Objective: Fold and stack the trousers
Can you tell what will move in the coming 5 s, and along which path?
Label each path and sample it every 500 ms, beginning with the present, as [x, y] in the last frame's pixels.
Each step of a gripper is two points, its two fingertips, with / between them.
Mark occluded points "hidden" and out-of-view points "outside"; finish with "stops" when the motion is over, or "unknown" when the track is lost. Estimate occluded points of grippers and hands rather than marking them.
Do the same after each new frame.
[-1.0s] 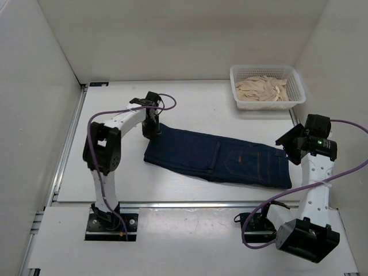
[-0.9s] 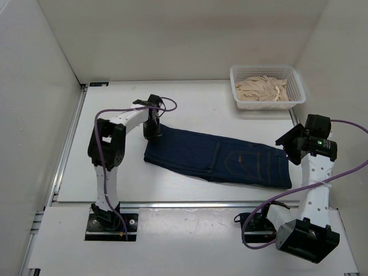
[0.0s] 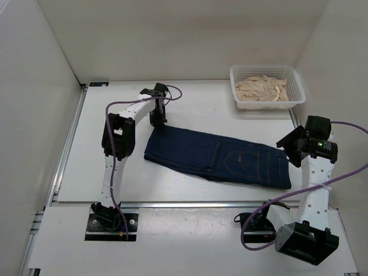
dark blue denim trousers: [217, 156] [217, 156] [217, 156] [217, 156] [217, 156] [217, 156] [217, 156] [217, 157] [206, 154] [172, 141] [174, 137]
robot's left gripper: [161, 129]/[161, 129] [159, 120]/[159, 120] [149, 149]/[149, 149] [149, 144]/[149, 144] [147, 155]/[147, 155] [150, 136]/[150, 136] [142, 140]/[158, 138] [153, 142]/[153, 142] [141, 135]/[141, 135] [124, 109]/[124, 109] [149, 98]/[149, 98]
robot's right gripper: [279, 146]/[289, 158] [280, 147]/[291, 159] [281, 147]/[291, 159] [281, 147]/[291, 159] [280, 147]/[290, 159] [280, 147]/[290, 159] [280, 147]/[290, 159] [280, 147]/[290, 159] [278, 146]/[288, 158] [266, 148]/[277, 159] [230, 156]/[239, 162]

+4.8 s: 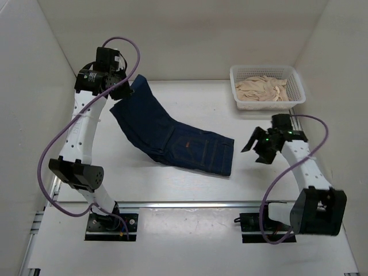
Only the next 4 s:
dark blue denim trousers: [169, 136] [181, 139] [184, 140] [184, 142] [186, 142] [193, 145] [191, 145] [181, 148] [178, 152]
robot's left gripper: [131, 95]/[131, 95] [161, 103]/[161, 103] [183, 106]/[183, 106] [194, 117]/[194, 117] [205, 115]/[205, 115] [210, 128]/[214, 127] [166, 146]/[166, 146] [156, 158]/[156, 158] [140, 125]/[155, 121]
robot's right gripper: [243, 151]/[256, 160] [227, 160]/[232, 163] [220, 159]/[220, 159] [216, 151]/[233, 157] [248, 147]/[263, 157] [248, 150]/[261, 158] [219, 145]/[222, 146] [206, 166]/[208, 166] [231, 114]/[250, 119]

